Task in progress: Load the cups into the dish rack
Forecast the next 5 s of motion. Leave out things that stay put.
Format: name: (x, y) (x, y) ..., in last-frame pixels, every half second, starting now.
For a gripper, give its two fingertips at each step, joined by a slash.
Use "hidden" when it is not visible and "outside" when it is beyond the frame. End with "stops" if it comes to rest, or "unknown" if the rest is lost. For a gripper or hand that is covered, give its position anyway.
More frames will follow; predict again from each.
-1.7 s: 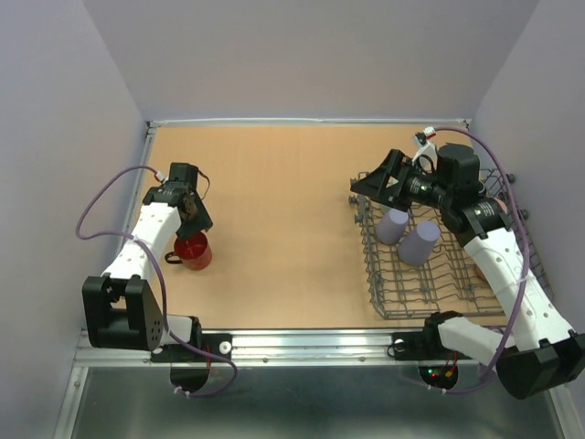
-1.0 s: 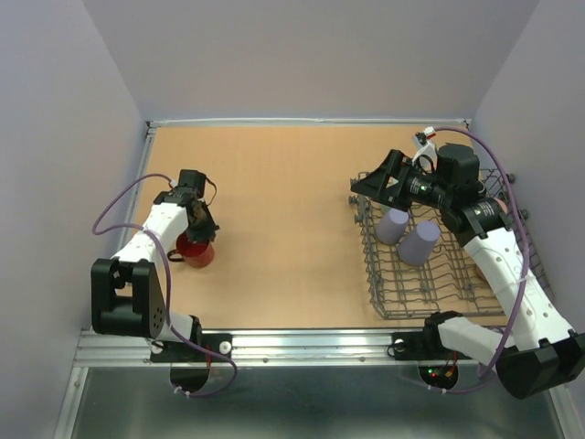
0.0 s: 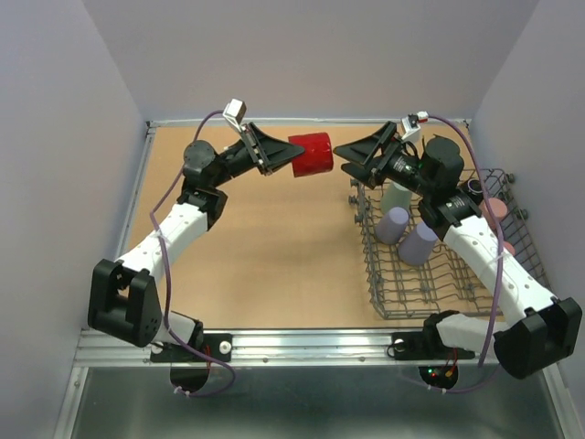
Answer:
red mug: (311, 155) (317, 151) (324, 148) (329, 145) (328, 152) (328, 163) (343, 175) (377, 202) (412, 233) (425, 256) (416, 268)
robot's left gripper: (303, 147)/(303, 147) (317, 148)/(317, 148) (320, 143)/(320, 143) (322, 141)/(322, 140) (323, 144)/(322, 143) (329, 165)/(328, 160) (324, 176)/(325, 170) (290, 189)/(295, 185) (279, 199)/(286, 195) stops
robot's right gripper: (335, 150)/(341, 166) (337, 138)/(341, 154) (336, 134)/(341, 150) (334, 131)/(340, 146) (336, 132)/(342, 148) (332, 147)/(341, 162) (343, 154)/(357, 169) (387, 178)/(411, 191) (415, 213)/(447, 227) (424, 239)/(456, 256) (416, 246)/(443, 265)

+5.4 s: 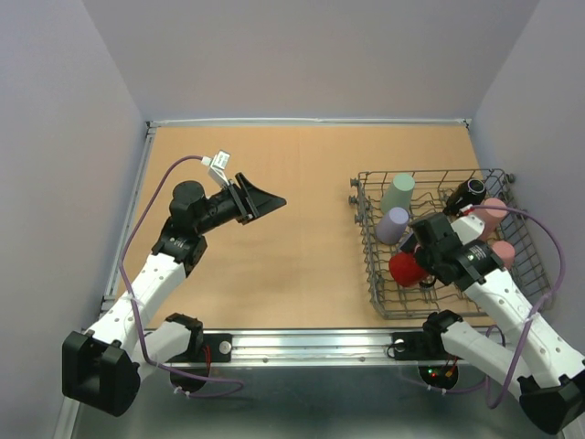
robot's left gripper: (277, 203)/(285, 199) (274, 202)/(282, 199) (273, 201)/(280, 198) (272, 201)/(279, 197) (271, 200)/(278, 197) (271, 200)/(278, 197) (267, 191)/(276, 187) (202, 157)/(226, 145) (164, 194)/(194, 182) (174, 205)/(203, 198) (170, 199)/(199, 190)
robot's right gripper: (411, 247)/(438, 267) (408, 249)/(435, 269) (403, 248)/(429, 267) (401, 246)/(428, 267) (398, 245)/(425, 266) (405, 223)/(432, 246) (421, 188)/(452, 207) (447, 182)/(476, 202) (424, 184)/(455, 199) (437, 182)/(469, 196) (425, 182)/(459, 195)

